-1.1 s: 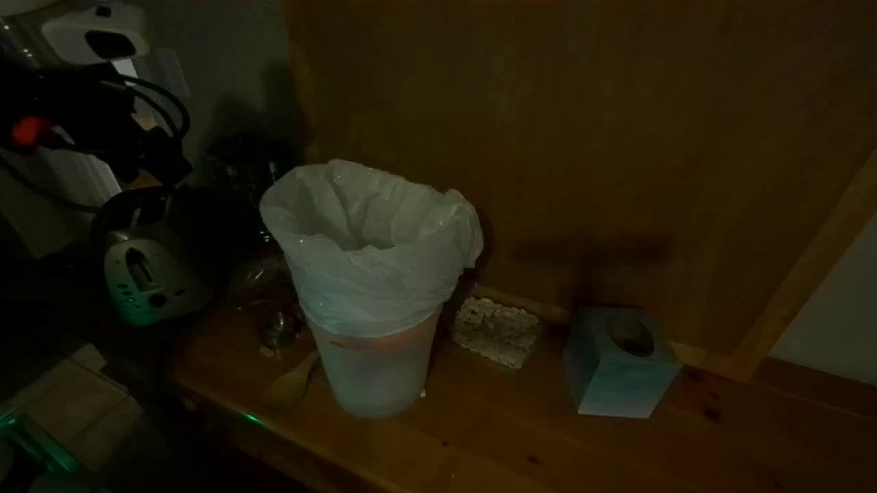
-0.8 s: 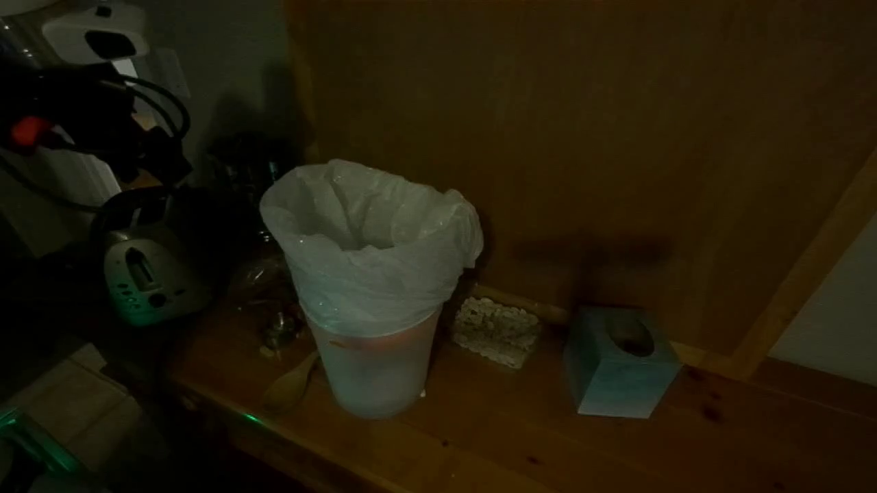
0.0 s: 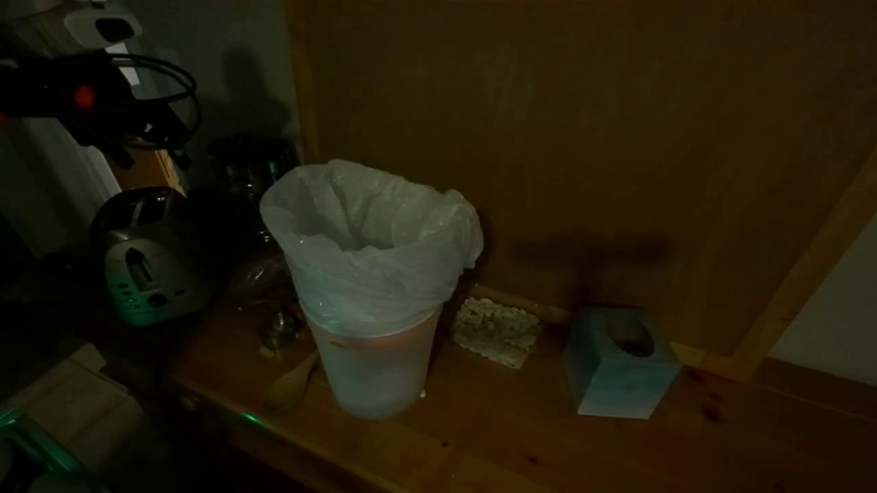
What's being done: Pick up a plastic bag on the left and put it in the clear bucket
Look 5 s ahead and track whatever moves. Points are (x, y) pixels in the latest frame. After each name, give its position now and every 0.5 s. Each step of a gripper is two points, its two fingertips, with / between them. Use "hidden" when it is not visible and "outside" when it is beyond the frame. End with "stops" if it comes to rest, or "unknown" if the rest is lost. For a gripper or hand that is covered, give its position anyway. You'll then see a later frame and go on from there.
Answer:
gripper: (185, 167)/(132, 165) (190, 165)/(137, 164) (199, 151)/(147, 151) (235, 169)/(189, 167) (259, 195)/(214, 197) (272, 207)/(229, 216) (273, 228)/(231, 238) (279, 239)/(238, 250) (289, 247)/(249, 257) (290, 255)/(263, 262) (285, 255)/(280, 257)

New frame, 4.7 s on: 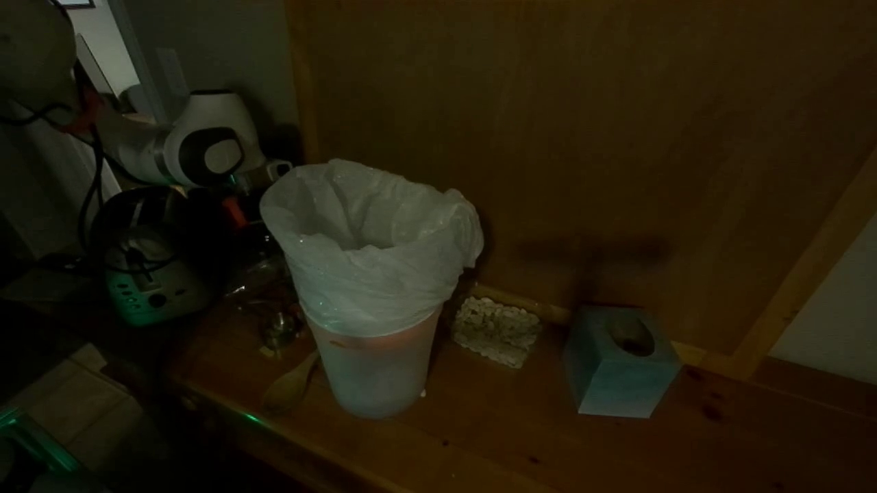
clear plastic bag: (260, 279) (260, 273) (260, 267) (253, 249) (248, 228) (249, 173) (266, 118) (300, 106) (336, 121) (364, 163) hidden
gripper: (288, 257)/(271, 261) (283, 255)/(283, 255) (285, 239)/(285, 240) (283, 218)/(282, 218) (284, 210)/(283, 210) (279, 148)/(278, 148) (306, 80)/(306, 80) (322, 75)/(322, 75) (386, 94)/(386, 94) (409, 101)/(393, 106) (416, 85)/(377, 99)

